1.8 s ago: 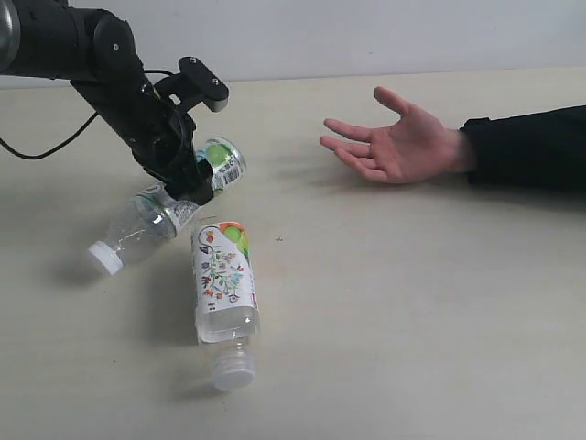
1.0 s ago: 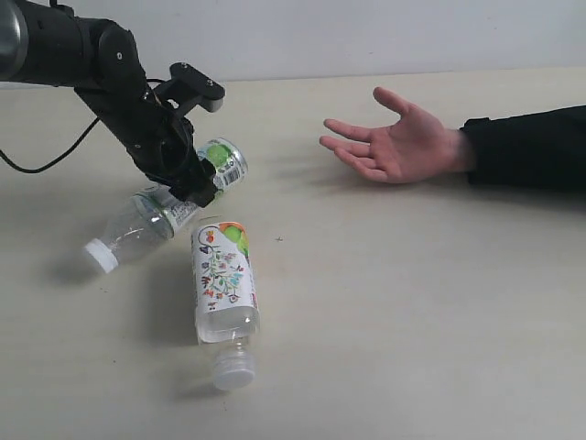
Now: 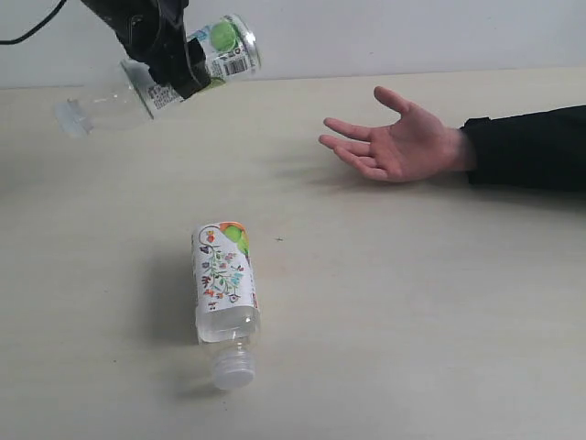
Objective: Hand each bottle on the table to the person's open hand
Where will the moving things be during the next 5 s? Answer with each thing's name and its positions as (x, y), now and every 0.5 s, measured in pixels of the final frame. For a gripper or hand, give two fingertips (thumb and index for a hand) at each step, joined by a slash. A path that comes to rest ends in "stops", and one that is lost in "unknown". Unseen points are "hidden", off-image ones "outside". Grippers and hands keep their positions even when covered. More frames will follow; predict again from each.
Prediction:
clear bottle with green lime label: (163, 75) (286, 70) (358, 98) (392, 118) (397, 129) (397, 138) (397, 138) (397, 139) (397, 144) hidden hidden
person's hand: (376, 90)/(325, 121) (385, 90)/(326, 121) (396, 77)/(338, 120) (399, 73)/(346, 123) (402, 74)/(348, 128) (403, 77)/(348, 130) (402, 82)/(348, 131) (398, 88)/(348, 134) (401, 99)/(346, 139) outside outside
robot's left gripper: (184, 46)/(206, 87) (326, 49)/(305, 106) (430, 83)/(383, 127) (429, 130)/(383, 157) (443, 149)/(401, 180) (435, 145)/(396, 179) (436, 143)/(394, 182) (437, 137)/(384, 186) (408, 46)/(361, 120) (324, 46)/(326, 49) (253, 96)/(255, 98)

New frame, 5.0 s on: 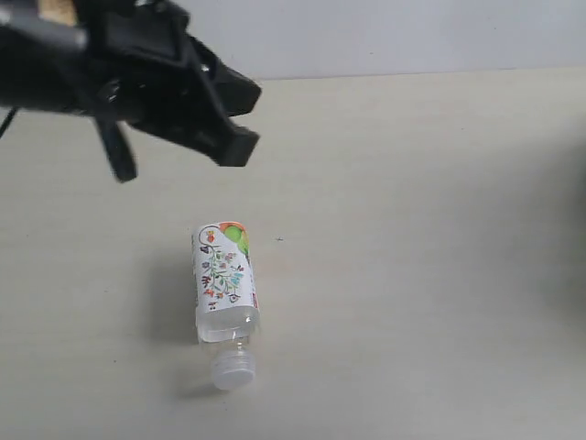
person's hand: outside outside outside outside (388, 83)/(336, 112) (388, 78)/(329, 112) (381, 84)/(326, 116) (375, 90)/(323, 120) stops
robot's left gripper: (253, 96)/(255, 98) (24, 144)/(26, 145) (2, 190)/(4, 191) (24, 213)/(26, 215) (26, 215)/(28, 217) (130, 172)/(139, 176) (181, 237)/(234, 250) (160, 206)/(227, 203) (125, 266)/(222, 269) (168, 259)/(260, 257) (184, 278)/(270, 274)

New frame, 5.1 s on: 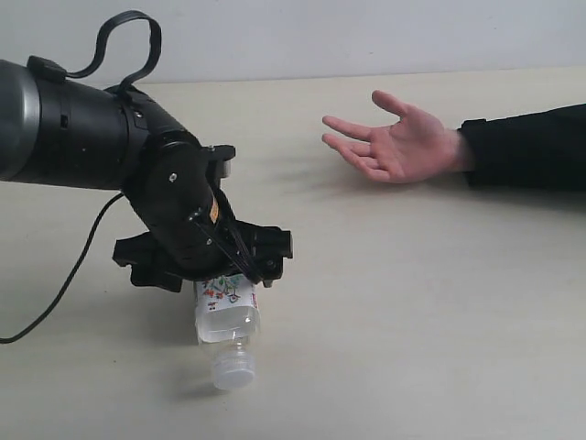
clear bottle with floral label: (225, 299) (279, 196) (334, 98) (371, 78) hidden (398, 142) (398, 148) (401, 152) stops
person's hand: (375, 93)/(323, 119) (375, 95)/(324, 120) (376, 96)/(324, 120) (377, 95)/(325, 119) (378, 95)/(326, 118) (385, 95)/(330, 125) (392, 97)/(333, 134) (396, 99)/(336, 140) (397, 100)/(339, 138) (400, 102)/(340, 139) (403, 103)/(341, 139)
robot's left gripper: (185, 284)/(270, 281) (207, 278)/(262, 277) (345, 61)/(370, 122) (449, 72)/(394, 111) (466, 124)/(416, 157) (438, 125)/(388, 150) (448, 147)/(397, 170) (441, 144)/(396, 173) (433, 149)/(389, 178) (432, 149)/(387, 180) (451, 129)/(386, 184)

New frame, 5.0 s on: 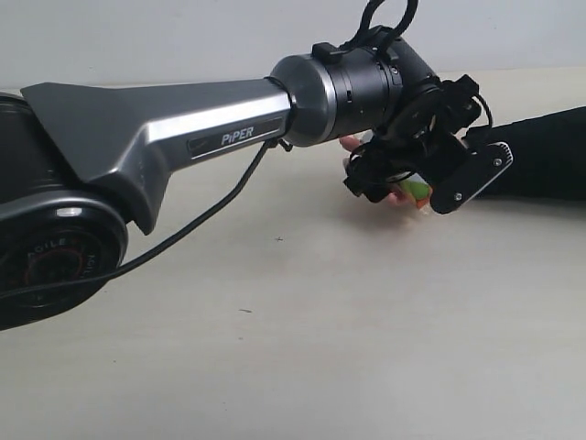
person's hand: (403, 103)/(341, 139) (408, 102)/(343, 132) (414, 100)/(348, 120) outside outside outside outside outside outside outside outside
robot's left gripper: (451, 128)/(387, 184) (452, 85)/(384, 153) (408, 51)/(394, 155) (396, 119)/(400, 123) (126, 223)/(131, 227) outside outside outside outside outside outside

